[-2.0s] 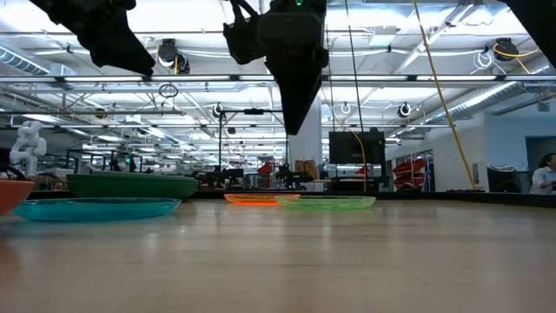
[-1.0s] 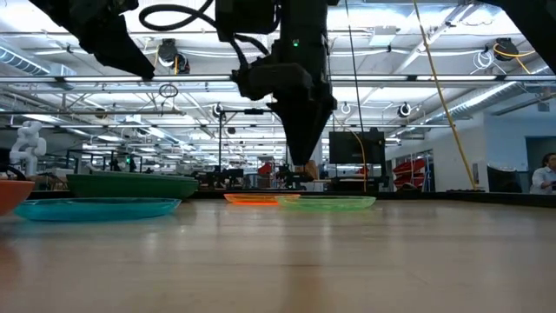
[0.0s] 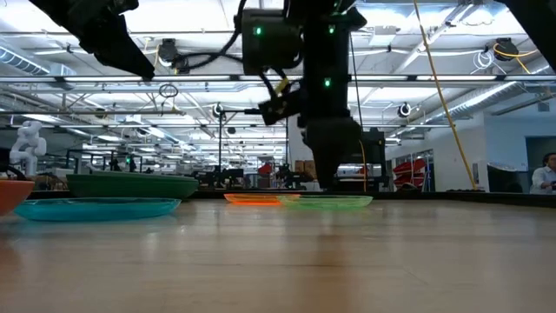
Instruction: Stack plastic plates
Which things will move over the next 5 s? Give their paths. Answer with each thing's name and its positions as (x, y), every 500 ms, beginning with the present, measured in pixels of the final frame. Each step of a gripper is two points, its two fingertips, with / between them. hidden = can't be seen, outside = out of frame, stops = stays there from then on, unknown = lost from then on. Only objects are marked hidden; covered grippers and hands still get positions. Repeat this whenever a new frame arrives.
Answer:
opaque orange plate: (10, 196) (10, 196) (10, 196) (10, 196) (10, 196) (10, 196) (9, 196) (7, 172) (32, 35) (127, 80) (150, 128)
robot's left gripper: (155, 77)/(154, 71) (155, 77)/(154, 71) (131, 90)/(128, 77) outside outside outside outside outside (46, 45)/(45, 44) (121, 64)/(121, 64) (135, 108)/(135, 108)
robot's right gripper: (327, 190)/(326, 185) (308, 183)/(309, 179) (263, 171)/(264, 169) (274, 151)/(272, 150) (283, 149)/(281, 148) (286, 148)/(284, 147) (286, 147)/(284, 146) (287, 147)/(285, 146) (347, 158)/(342, 156) (356, 118)/(350, 119) (342, 84)/(337, 87)

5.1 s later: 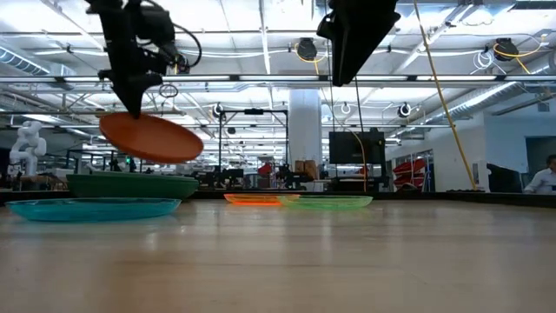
opaque orange plate: (151, 137) (144, 155) (145, 174) stops
translucent light green plate: (326, 202) (326, 202) (326, 202) (326, 202) (326, 202) (326, 202) (326, 202) (326, 201) (311, 181) (266, 134) (232, 131)
robot's left gripper: (136, 117)/(136, 117) (127, 136)/(128, 137) (130, 136)/(134, 137) (157, 83)/(159, 81) (157, 73)/(157, 69) (150, 86)/(150, 82) (152, 83)/(152, 80) (152, 84)/(152, 80) (152, 84)/(152, 80) (159, 69)/(159, 66) (149, 36)/(148, 31)
robot's right gripper: (342, 84)/(337, 87) (341, 84)/(337, 87) (326, 78)/(323, 82) (283, 64)/(283, 68) (280, 124)/(283, 124) (298, 171)/(297, 167) (322, 204)/(322, 200) (328, 210)/(329, 207) (318, 183)/(318, 183) (260, 118)/(260, 118) (209, 122)/(209, 122)

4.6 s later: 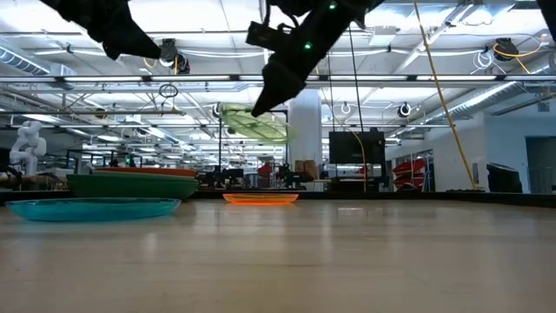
translucent light green plate: (255, 123) (226, 133) (196, 142) (175, 151) (168, 158) (166, 159) hidden hidden hidden hidden hidden
robot's left gripper: (161, 58)/(161, 54) (145, 29)/(143, 25) (136, 25)/(135, 20) (135, 27)/(134, 23) (135, 28)/(133, 24) (135, 29)/(133, 24) (135, 29)/(133, 24) (132, 36)/(130, 31) (136, 48)/(136, 43) (162, 76)/(163, 71) (187, 75)/(188, 70)
robot's right gripper: (253, 115)/(253, 115) (199, 127)/(199, 127) (174, 145)/(174, 145) (172, 147)/(172, 147) (171, 148)/(173, 145) (171, 148)/(174, 146) (166, 144)/(174, 138) (193, 142)/(204, 139) (260, 151)/(263, 149) (293, 148)/(292, 149) (287, 81)/(289, 84)

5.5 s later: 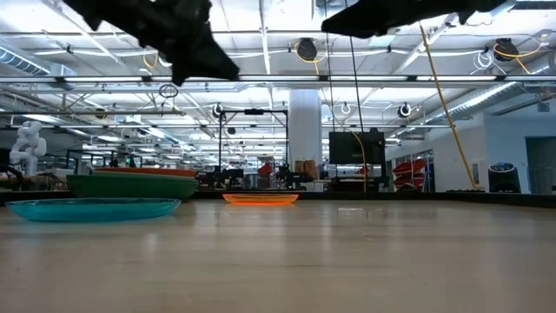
translucent orange plate: (261, 199) (261, 199) (261, 199) (261, 199) (262, 198) (262, 196) (262, 195) (276, 163) (260, 125) (203, 98) (143, 108)
robot's left gripper: (236, 76)/(238, 72) (262, 113)/(265, 113) (268, 168)/(270, 170) (269, 183)/(271, 186) (267, 198)/(272, 204) (267, 198)/(272, 205) (275, 200)/(276, 201) (290, 156)/(290, 156) (269, 118)/(269, 118) (220, 77)/(220, 78) (150, 102)/(150, 102)
robot's right gripper: (320, 25)/(319, 29) (341, 27)/(339, 31) (344, 31)/(341, 35) (345, 33)/(342, 37) (345, 33)/(342, 37) (345, 34)/(342, 38) (344, 31)/(341, 35) (346, 36)/(343, 42) (355, 42)/(349, 50) (358, 28)/(351, 37) (357, 25)/(349, 34)

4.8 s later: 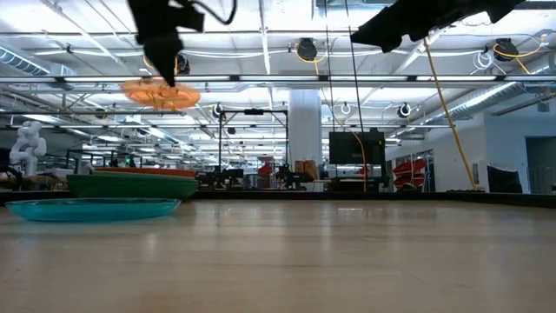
translucent orange plate: (161, 94) (116, 129) (123, 140) (131, 152) hidden hidden hidden hidden hidden hidden hidden
robot's left gripper: (174, 85)/(174, 85) (131, 122)/(131, 122) (136, 134)/(136, 134) (149, 136)/(150, 137) (150, 140)/(153, 141) (137, 139)/(137, 137) (91, 140)/(87, 138) (96, 138)/(96, 137) (99, 153)/(96, 154) (102, 182)/(95, 190) (94, 206)/(90, 214)

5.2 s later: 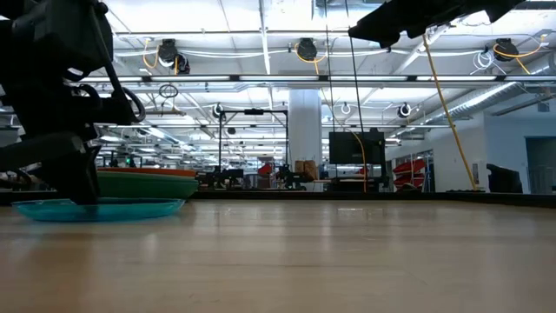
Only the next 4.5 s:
translucent teal plate: (98, 210) (74, 200) (68, 211) (68, 211) (68, 211) (68, 211) (69, 211) (69, 211) (65, 209) (62, 210)
robot's left gripper: (94, 206)/(90, 213) (92, 206)/(90, 210) (96, 183)/(93, 187) (105, 163)/(102, 165) (82, 175)/(80, 175) (85, 182)/(82, 181) (83, 198)/(78, 203) (82, 205)/(77, 210) (78, 207)/(77, 209) (85, 183)/(84, 185)

